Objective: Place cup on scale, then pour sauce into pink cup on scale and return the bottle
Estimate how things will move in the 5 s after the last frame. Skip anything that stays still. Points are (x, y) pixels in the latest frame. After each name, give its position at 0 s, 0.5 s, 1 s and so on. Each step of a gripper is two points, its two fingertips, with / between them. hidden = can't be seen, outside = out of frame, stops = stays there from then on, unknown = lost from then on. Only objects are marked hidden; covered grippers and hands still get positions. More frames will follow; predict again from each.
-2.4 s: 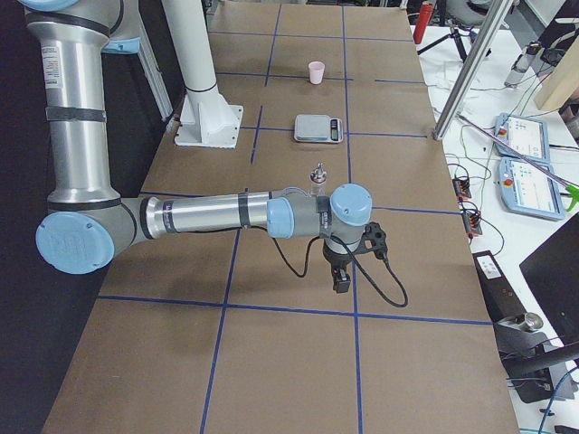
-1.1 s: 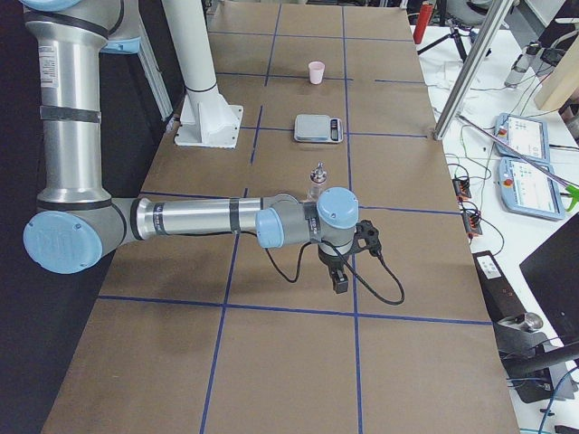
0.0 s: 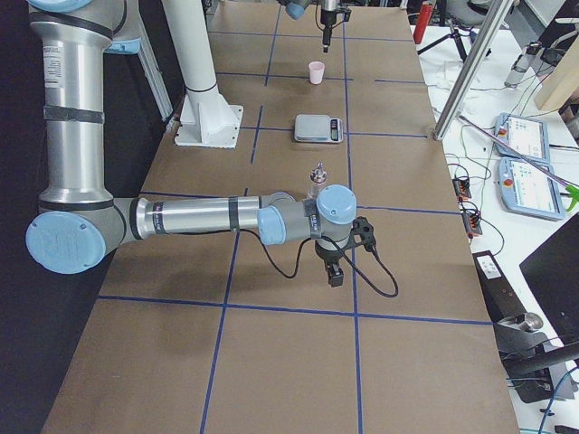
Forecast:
pink cup: (317, 72) (317, 72) (317, 72) (319, 71) (322, 69) (324, 77) (325, 96) (324, 108) (322, 112) stops
robot's left gripper: (327, 47)/(324, 53) (321, 57)/(319, 64) (320, 62)/(318, 68) (318, 68)/(317, 73) (317, 70)/(317, 71) (324, 67)/(324, 67) (321, 89)/(322, 89) (321, 109)/(321, 109) (318, 112)/(319, 112) (318, 112)/(318, 113) (315, 107)/(316, 110)
robot's right gripper: (323, 253)/(332, 281) (322, 253)/(331, 281) (322, 253)/(331, 281) (322, 252)/(331, 280) (322, 252)/(332, 280) (324, 246)/(334, 273) (322, 231)/(331, 258) (317, 222)/(324, 248) (316, 220)/(322, 246) (315, 214)/(321, 239) (308, 205)/(314, 230)

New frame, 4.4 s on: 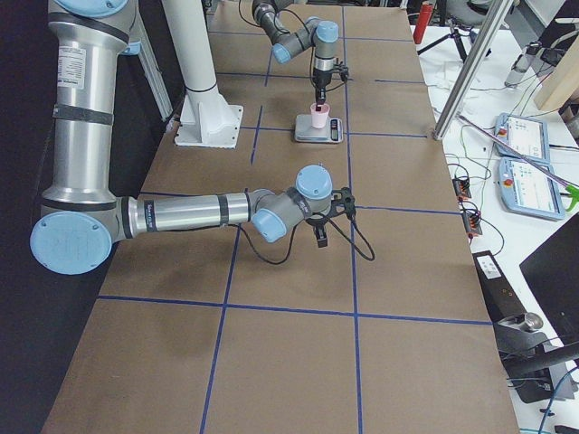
robot's left gripper: (318, 112)/(318, 112) (316, 109)/(317, 112) (314, 97)/(314, 100) (318, 93)/(319, 96) (320, 91)/(321, 94) (328, 83)/(329, 86) (336, 69)/(336, 73) (337, 63)/(337, 67) stops
robot's right gripper: (315, 215)/(321, 241) (309, 207)/(315, 232) (299, 187)/(304, 211) (288, 171)/(292, 194) (291, 175)/(293, 196) (294, 180)/(296, 200) (297, 183)/(299, 202) (299, 180)/(300, 199) (302, 177)/(303, 195) (304, 179)/(304, 198) (307, 181)/(307, 200)

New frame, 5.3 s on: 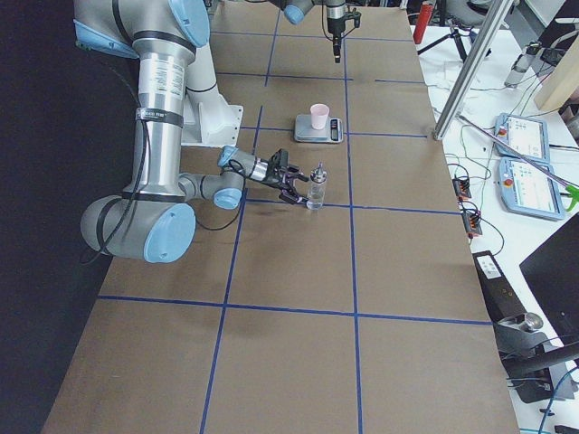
clear glass sauce bottle with metal spout: (317, 188) (317, 188) (317, 188) (317, 188) (317, 188) (318, 186) (320, 173) (322, 158) (323, 138) (323, 122) (320, 124)
robot's left gripper: (337, 60)/(337, 64) (337, 59)/(337, 63) (337, 59)/(337, 63) (337, 58)/(336, 62) (335, 56)/(335, 61) (335, 55)/(335, 60) (335, 55)/(334, 60) (334, 54)/(333, 58) (334, 44)/(333, 49) (336, 31)/(334, 35) (336, 29)/(334, 33)
robot's right gripper: (309, 181)/(308, 200) (313, 181)/(313, 199) (317, 184)/(316, 202) (321, 184)/(320, 202) (323, 182)/(322, 200) (325, 187)/(324, 200) (328, 176)/(329, 188) (328, 157)/(330, 167) (329, 138)/(332, 143) (327, 129)/(332, 128) (323, 130)/(329, 125)

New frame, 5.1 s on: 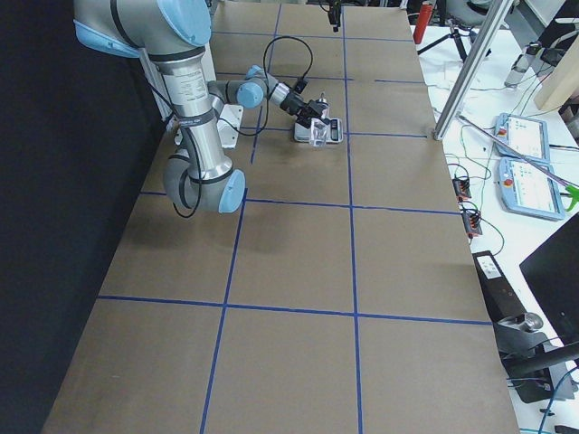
clear glass sauce bottle with metal spout: (319, 124) (321, 125) (323, 123) (325, 121) (327, 119) (327, 117) (328, 115) (329, 115) (330, 116) (327, 122) (324, 126)
robot's right gripper: (323, 131)/(329, 124) (324, 132)/(331, 123) (326, 131)/(333, 120) (329, 131)/(336, 118) (330, 129)/(337, 114) (331, 126)/(338, 111) (332, 125)/(339, 110) (333, 126)/(340, 111) (335, 126)/(341, 111) (333, 130)/(338, 117) (329, 130)/(332, 122)

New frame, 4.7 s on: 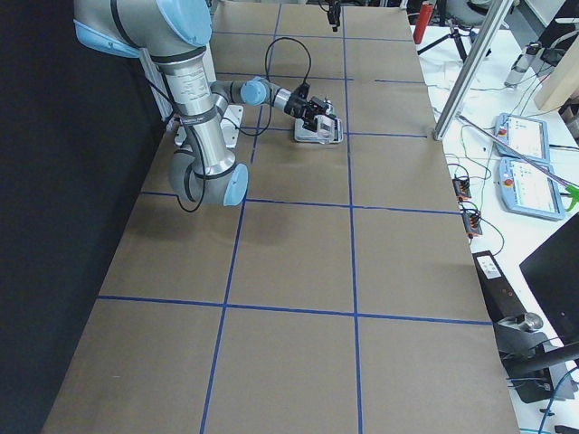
clear glass sauce bottle with metal spout: (326, 124) (323, 128) (321, 137) (320, 155) (318, 174) (318, 176) (318, 178) (318, 180) stops
robot's right gripper: (331, 131)/(335, 119) (326, 131)/(329, 127) (328, 137)/(329, 144) (328, 156)/(326, 168) (326, 172)/(324, 185) (326, 175)/(323, 187) (326, 178)/(323, 190) (326, 179)/(323, 191) (325, 179)/(323, 191) (325, 181)/(323, 193) (324, 178)/(320, 195)

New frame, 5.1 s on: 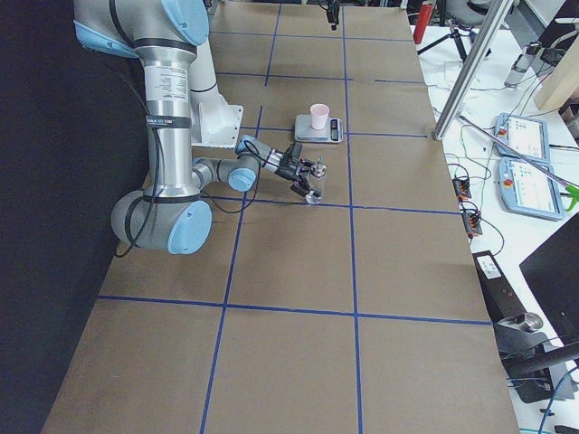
robot's left gripper: (335, 27)/(332, 32) (335, 26)/(332, 32) (334, 26)/(332, 31) (334, 26)/(332, 31) (334, 27)/(332, 32) (332, 27)/(329, 33) (339, 15)/(336, 20) (342, 6)/(339, 10) outside/(335, 2) stops
robot's right gripper: (324, 178)/(320, 195) (321, 176)/(317, 193) (309, 178)/(306, 195) (299, 182)/(296, 199) (287, 196)/(286, 214) (288, 214)/(289, 233) (299, 233)/(304, 255) (322, 247)/(330, 273) (328, 250)/(336, 277) (327, 252)/(334, 280) (329, 245)/(334, 274)

